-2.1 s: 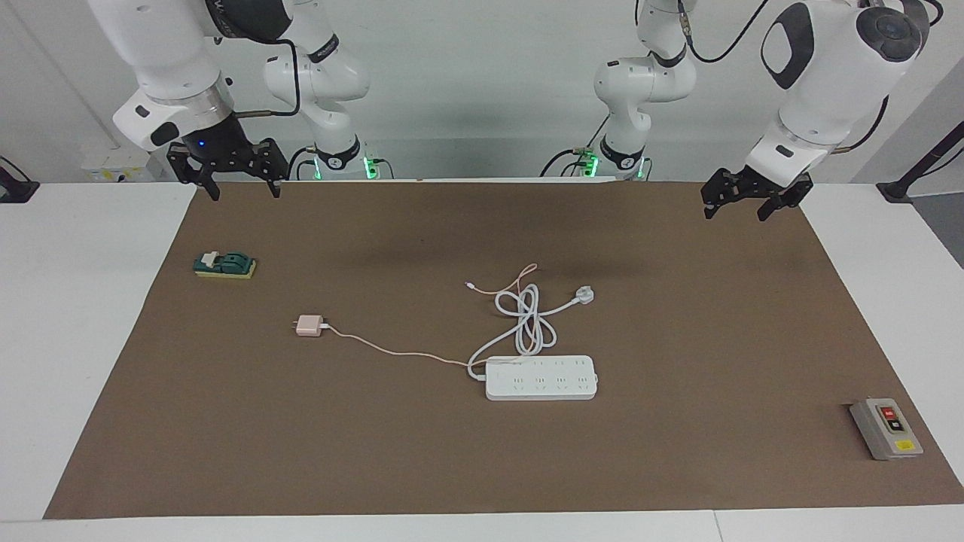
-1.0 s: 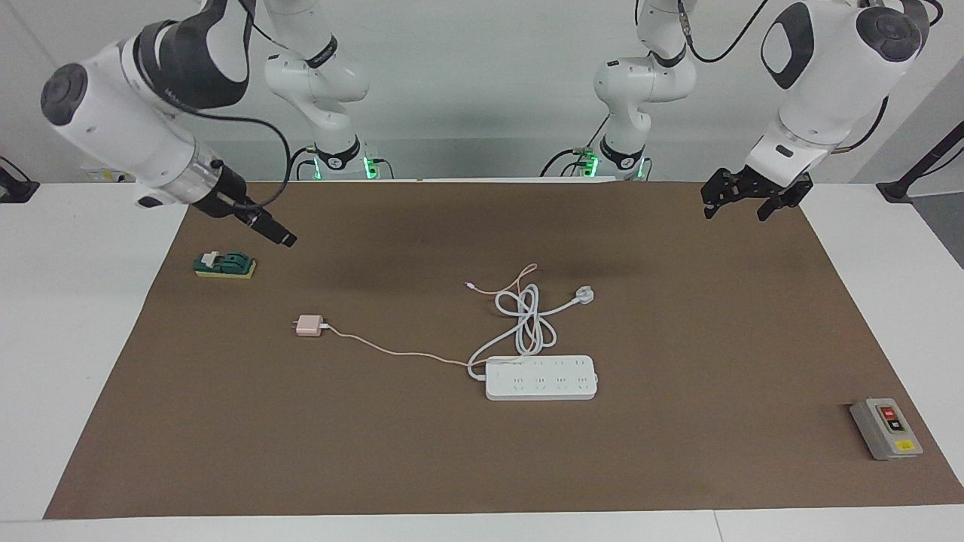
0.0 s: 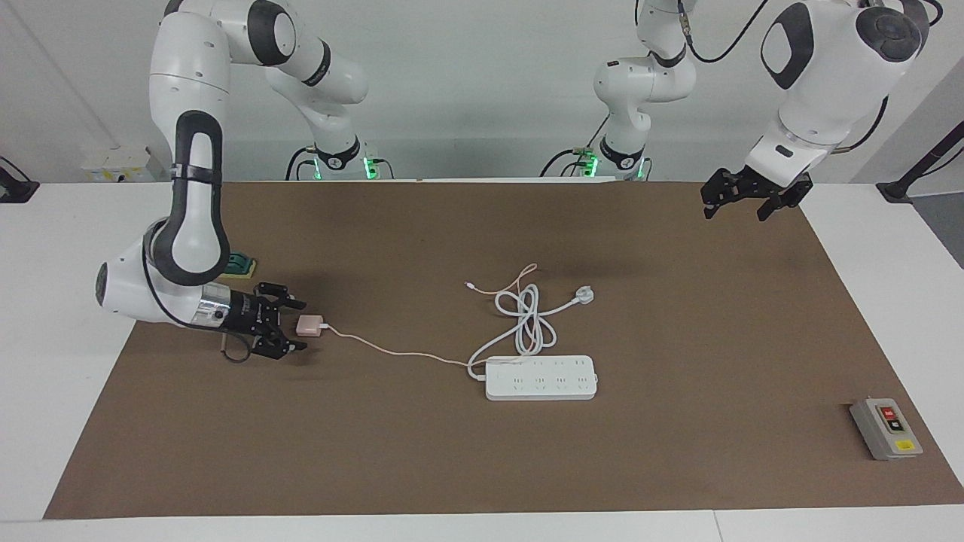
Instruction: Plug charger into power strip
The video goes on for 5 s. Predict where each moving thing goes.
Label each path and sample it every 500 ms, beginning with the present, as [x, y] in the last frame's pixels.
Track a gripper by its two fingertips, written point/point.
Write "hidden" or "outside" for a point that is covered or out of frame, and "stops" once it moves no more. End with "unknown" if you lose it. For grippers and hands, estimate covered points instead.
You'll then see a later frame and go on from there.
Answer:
pink charger: [309, 325] [309, 325] [314, 327] [339, 318] [421, 297] [536, 274] [556, 279] stops
robot's left gripper: [711, 214]/[760, 215] [711, 214]/[760, 215] [711, 214]/[760, 215] [711, 214]/[760, 215] [710, 215]/[760, 216] [686, 231]/[722, 240] [659, 254]/[673, 277] [631, 263]/[627, 285] [604, 261]/[599, 285] [586, 263]/[583, 290] [577, 267]/[573, 294]
robot's right gripper: [304, 308]/[305, 345] [310, 314]/[310, 349] [316, 322]/[317, 339] [339, 313]/[340, 332] [441, 285]/[443, 307] [544, 267]/[550, 287] [552, 274]/[556, 294] stops

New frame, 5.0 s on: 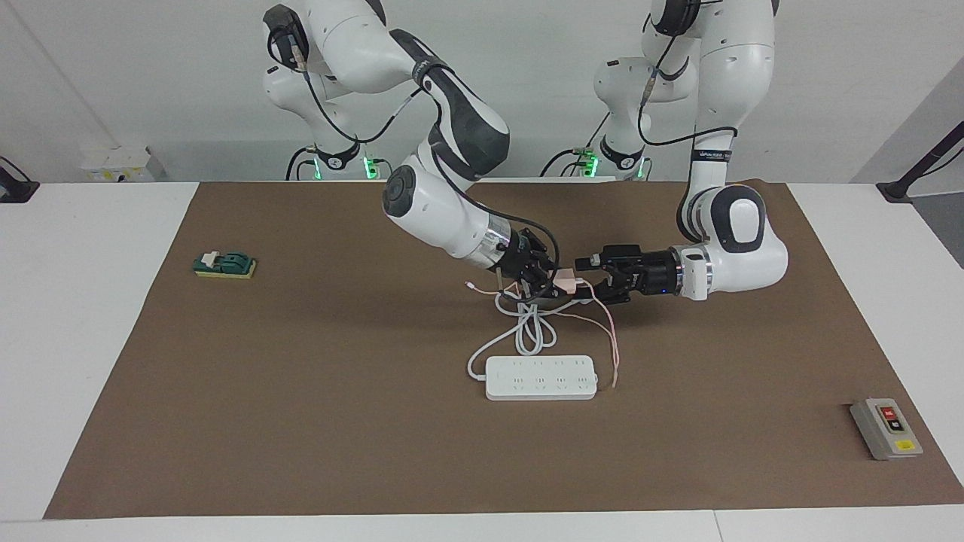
pink charger: [563, 280] [563, 280] [565, 282] [578, 285] [617, 305] [646, 340] [617, 358] [596, 363] stops
robot's left gripper: [578, 267]/[574, 294] [565, 268]/[563, 290] [562, 277]/[561, 286] [568, 278]/[568, 287] [617, 296]/[624, 306] [648, 339]/[660, 350] [617, 354]/[627, 366] [594, 361]/[600, 374] [595, 362]/[600, 374] [590, 361]/[594, 374] [588, 360]/[591, 373]
robot's right gripper: [559, 275]/[562, 295] [559, 275]/[562, 295] [559, 274]/[563, 295] [545, 273]/[548, 313] [452, 291]/[457, 332] [314, 265]/[352, 281] [238, 234]/[294, 228] [226, 197]/[281, 192] stops

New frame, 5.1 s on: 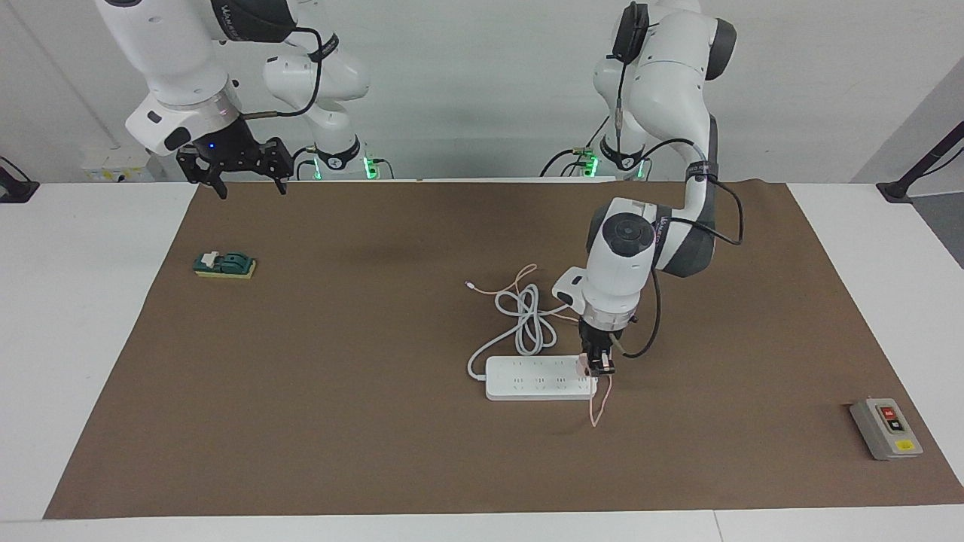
robot's left gripper: [588, 360]/[591, 372] [586, 354]/[589, 366] [581, 352]/[585, 364] [581, 352]/[585, 365] [580, 353]/[583, 366] [580, 353]/[583, 366] [580, 355]/[583, 367] [567, 357]/[572, 376] [575, 345]/[589, 386] [650, 299]/[687, 338] [699, 211]/[751, 236]

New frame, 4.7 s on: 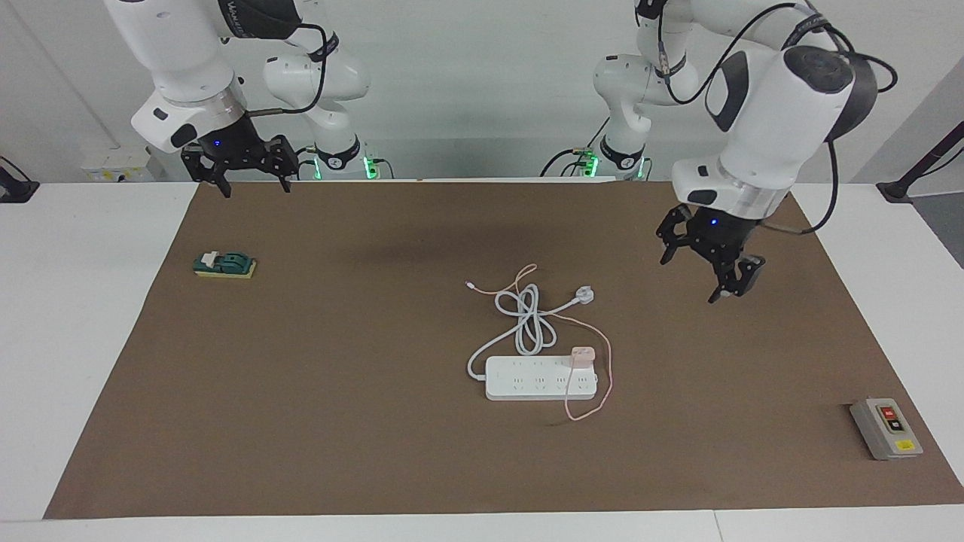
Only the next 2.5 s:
robot's left gripper: [668, 264]/[713, 298] [716, 201]/[770, 214] [720, 199]/[768, 198] [737, 186]/[785, 182] [730, 190]/[778, 185] [729, 194]/[777, 190]

